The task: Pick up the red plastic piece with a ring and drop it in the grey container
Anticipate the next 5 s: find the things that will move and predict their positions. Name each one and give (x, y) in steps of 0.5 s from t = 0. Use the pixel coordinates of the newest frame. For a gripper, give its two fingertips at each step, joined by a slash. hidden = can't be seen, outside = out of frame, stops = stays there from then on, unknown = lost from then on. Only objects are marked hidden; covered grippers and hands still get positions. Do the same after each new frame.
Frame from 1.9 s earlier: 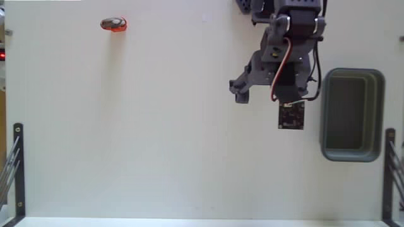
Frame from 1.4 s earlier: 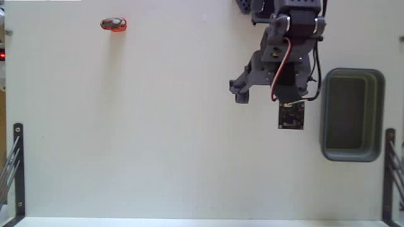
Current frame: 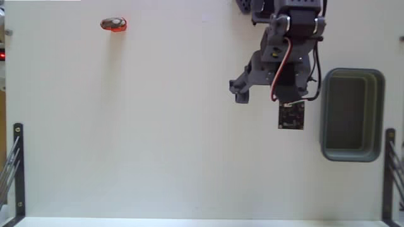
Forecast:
gripper: (274, 92)/(273, 40) (274, 92)/(273, 40) (274, 92)/(273, 40) (274, 92)/(273, 40) (274, 92)/(273, 40) (274, 92)/(273, 40) (268, 91)/(270, 40) (248, 88)/(261, 40) (227, 80)/(251, 37) (208, 67)/(241, 31) (191, 51)/(233, 24)

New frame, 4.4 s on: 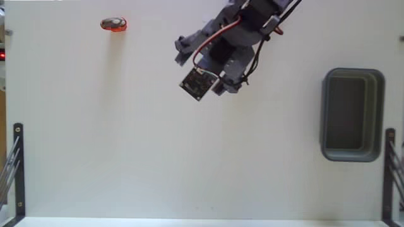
gripper: (211, 70)/(243, 32) (194, 54)/(235, 26) (181, 36)/(228, 18) (173, 19)/(224, 10) (173, 18)/(224, 10) (171, 14)/(223, 8) (167, 16)/(218, 10) (155, 22)/(208, 15) (143, 27)/(196, 19) (131, 31)/(184, 24) (120, 36)/(173, 28)

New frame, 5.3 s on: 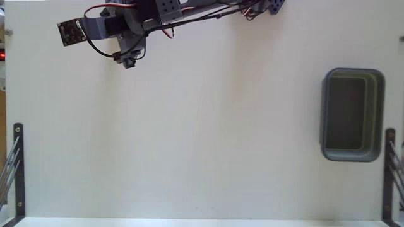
gripper: (114, 38)/(167, 30) (114, 38)/(167, 30) (111, 39)/(164, 31) (112, 40)/(164, 32) (113, 41)/(164, 33) (114, 41)/(165, 33) (115, 41)/(165, 34) (115, 42)/(165, 34) (115, 42)/(165, 34) (115, 42)/(162, 35) (115, 42)/(160, 35)

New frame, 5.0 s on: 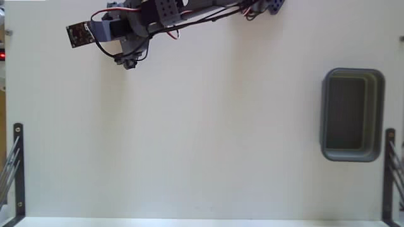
gripper: (115, 42)/(160, 36) (115, 43)/(157, 36) (115, 43)/(155, 37) (115, 43)/(152, 37) (115, 43)/(149, 38) (114, 43)/(146, 38) (114, 43)/(143, 39) (114, 43)/(140, 39) (114, 43)/(138, 40) (114, 44)/(135, 40) (114, 44)/(132, 41)

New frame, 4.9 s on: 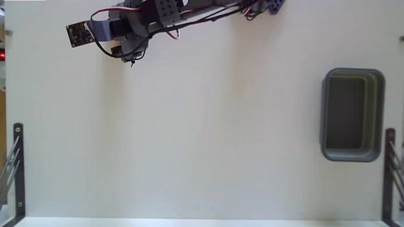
red plastic piece with metal ring: hidden (113, 35) (113, 36) (113, 37) (112, 37) (112, 38) (112, 38) (112, 38) (112, 38) (110, 36) (103, 33)
gripper: (114, 43)/(133, 41) (114, 44)/(129, 41) (114, 44)/(126, 42) (114, 44)/(124, 42) (114, 44)/(121, 42) (114, 43)/(118, 43) (114, 43)/(116, 43) (114, 43)/(115, 43) (115, 43)/(115, 43) (113, 41)/(114, 41) (106, 39)/(107, 38)

